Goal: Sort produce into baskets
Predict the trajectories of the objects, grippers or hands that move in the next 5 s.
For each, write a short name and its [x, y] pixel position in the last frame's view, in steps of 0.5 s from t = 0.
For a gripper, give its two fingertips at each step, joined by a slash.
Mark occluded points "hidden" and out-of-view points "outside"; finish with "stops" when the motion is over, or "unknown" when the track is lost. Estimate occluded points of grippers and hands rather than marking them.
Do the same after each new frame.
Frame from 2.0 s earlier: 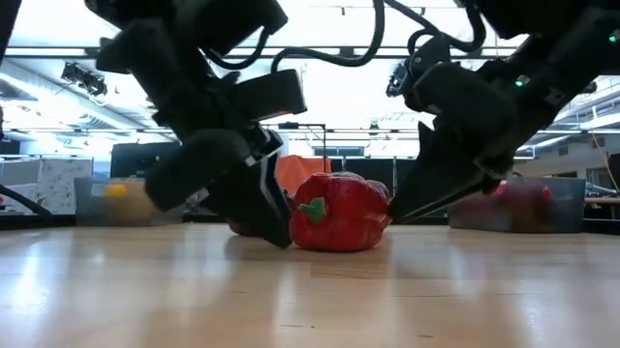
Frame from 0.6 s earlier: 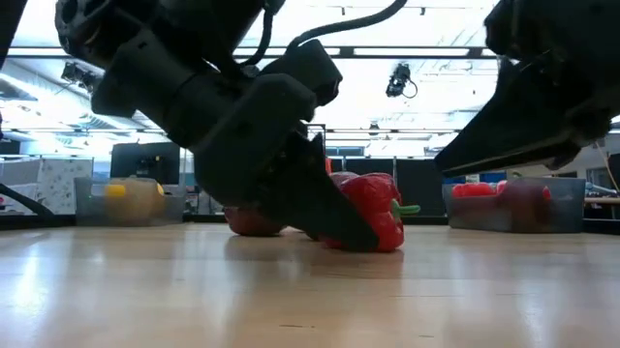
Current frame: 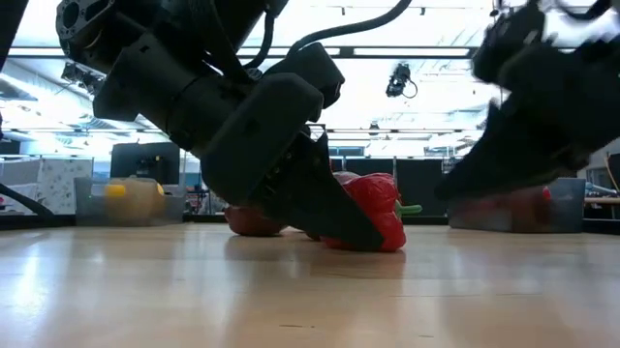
red bell pepper: [363, 213] [363, 213] [363, 213] [362, 213] [363, 213] [442, 156] [502, 121] [513, 166] [504, 172] [500, 173] [498, 172]
robot's left gripper: [371, 239]/[381, 243] [371, 238]/[381, 242] [371, 236]/[382, 240] [371, 236]/[382, 239] [372, 235]/[383, 238] [359, 220]/[368, 223] [363, 213]/[375, 214] [363, 214]/[374, 216] [358, 221]/[369, 224] [356, 226]/[367, 229] [356, 226]/[367, 229]
robot's right gripper: [434, 197]/[442, 200] [417, 196]/[421, 206] [411, 199]/[413, 206] [403, 208]/[404, 212] [406, 211]/[406, 212] [475, 138]/[475, 138] [517, 96]/[517, 96] [519, 140]/[519, 140] [500, 142]/[500, 142] [496, 145]/[496, 145] [502, 148]/[505, 150]

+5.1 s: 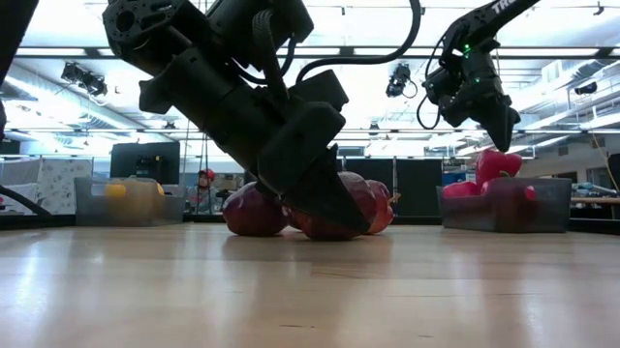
dark purple potato: [306, 210] [306, 210] [306, 210] [306, 210] [306, 210] [306, 210] [306, 210] [305, 209] [305, 148] [299, 47] [277, 18]
robot's left gripper: [356, 227]/[367, 229] [358, 210]/[369, 210] [302, 132]/[310, 129] [270, 134]/[276, 135] [278, 144]/[277, 152] [267, 158]/[279, 160] [265, 180]/[278, 175] [273, 204]/[285, 204] [300, 132]/[309, 125] [290, 34]/[287, 11] [282, 16]/outside
robot's right gripper: [502, 147]/[506, 150] [481, 122]/[487, 124] [444, 74]/[451, 79] [400, 90]/[403, 100] [378, 108]/[379, 117] [361, 156]/[366, 158] [350, 126]/[355, 129] [350, 124]/[355, 127] [343, 109]/[347, 123] [341, 29]/[341, 62] outside/[304, 39]

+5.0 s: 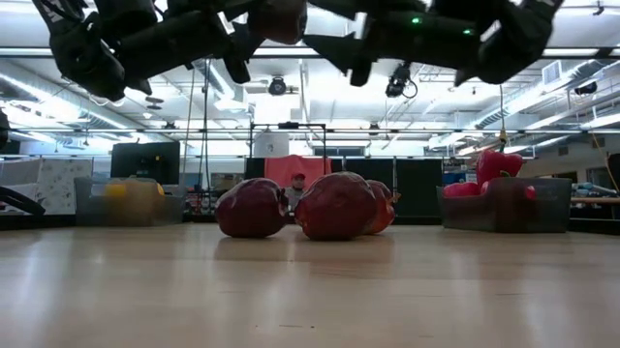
dark purple potato: [277, 18] [277, 21] [276, 64] [322, 106] [337, 109] [348, 113] [329, 143] [258, 165] [252, 185] [267, 203] [287, 206]
dark red apple: [252, 208] [252, 208] [252, 208] [252, 208] [252, 208] [252, 208] [252, 208] [225, 209] [216, 208] stops
robot's left gripper: [282, 16]/outside [286, 24]/outside [292, 51]/[283, 24] [297, 103]/[294, 94] [304, 79]/[303, 97] [334, 97]/[333, 103] [317, 92]/[325, 97] [237, 102]/[230, 93] [182, 129]/[163, 113] [215, 134]/[205, 112] [211, 142]/[199, 124]
robot's right gripper: outside/[304, 39] [274, 10]/[280, 42] [275, 55]/[282, 78] [319, 107]/[325, 123] [333, 96]/[332, 116] [347, 104]/[340, 120] [322, 132]/[327, 143] [254, 149]/[262, 159] [243, 203]/[245, 202] [274, 199]/[266, 200] [277, 181]/[274, 188]

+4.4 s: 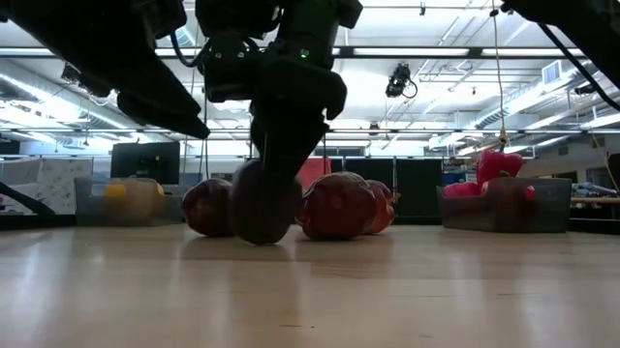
dark purple potato: [263, 202] [283, 205] [302, 208] [313, 211] [295, 210] [276, 209] [263, 212] [268, 212] [261, 211] stops
red-yellow apple: [367, 207] [367, 207] [367, 207] [367, 207] [367, 207] [367, 207] [367, 207] [367, 207] [367, 207] [371, 201] [373, 172]
robot's left gripper: [208, 133]/[197, 111] [215, 139]/[204, 120] [209, 144]/[196, 128] [273, 132]/[252, 130] [340, 159]/[310, 174] [340, 188]/[323, 205] [344, 164]/[343, 173] [359, 147]/[357, 147] [370, 182]/[368, 190] [371, 203]/[368, 211] [378, 173]/[385, 170]
robot's right gripper: [273, 199]/[265, 201] [271, 179]/[268, 187] [285, 187]/[284, 190] [337, 103]/[339, 110] [410, 110]/[414, 127] [435, 129]/[435, 142] [440, 135]/[444, 137] [472, 170]/[481, 169] [468, 172]/[479, 172] [468, 172]/[481, 172] [462, 169]/[477, 170]

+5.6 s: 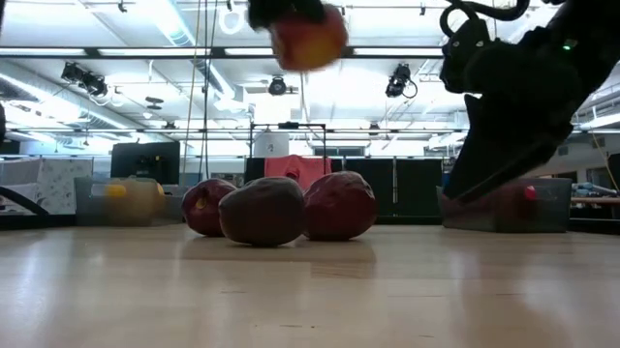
red-yellow apple: [308, 36] [169, 2] hidden hidden hidden [7, 160] [11, 154] [17, 143] [28, 138] [42, 139] [51, 150]
clear plastic basket: hidden hidden hidden hidden hidden [13, 196] [18, 194] [24, 191] [30, 190] [39, 190] [47, 189]
robot's left gripper: [315, 50]/[325, 27] outside outside outside outside outside [6, 150]/outside [28, 136]/outside [36, 134]/[11, 117] [60, 134]/[48, 121] [58, 94]/[39, 72]
robot's right gripper: [450, 196]/[464, 201] [425, 158]/[427, 172] [415, 159]/[418, 172] [391, 147]/[398, 163] [391, 145]/[396, 162] [391, 121]/[393, 147] [224, 14]/[230, 59] [79, 38]/[96, 77] [76, 58]/[92, 90] [84, 82]/[92, 96] [79, 81]/[80, 83]

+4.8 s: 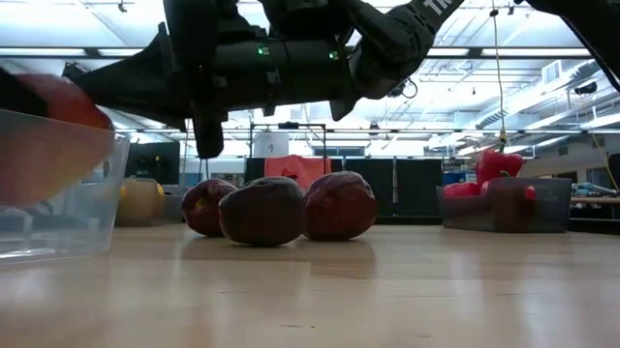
dark red apple: [214, 208] [214, 208] [214, 208] [214, 208] [214, 208] [214, 208] [214, 208] [211, 208] [216, 197] [236, 168] [249, 125]
red-yellow apple: [45, 140] [60, 165] [63, 172] [66, 178] [69, 185] stops
clear plastic basket: [42, 189] [54, 188] [59, 189] [63, 189] stops
robot's left gripper: [58, 129]/[45, 110] [54, 28]/outside outside [74, 2]/outside [147, 37]/[165, 34] [184, 88]/[194, 87] [211, 144]/[229, 136] [206, 191]/[230, 188] [202, 222]/[223, 225] [216, 187]/[237, 179] [263, 160]/[295, 114]
robot's right gripper: [86, 87]/[88, 90] [65, 91]/[67, 92] [84, 113]/[86, 114] [82, 96]/[99, 109] [203, 102]/[211, 113] [272, 167]/[276, 165] [293, 145]/[296, 148] [320, 139]/[323, 147] [323, 142]/[324, 150] [315, 117]/[313, 121] [342, 99]/[346, 88]

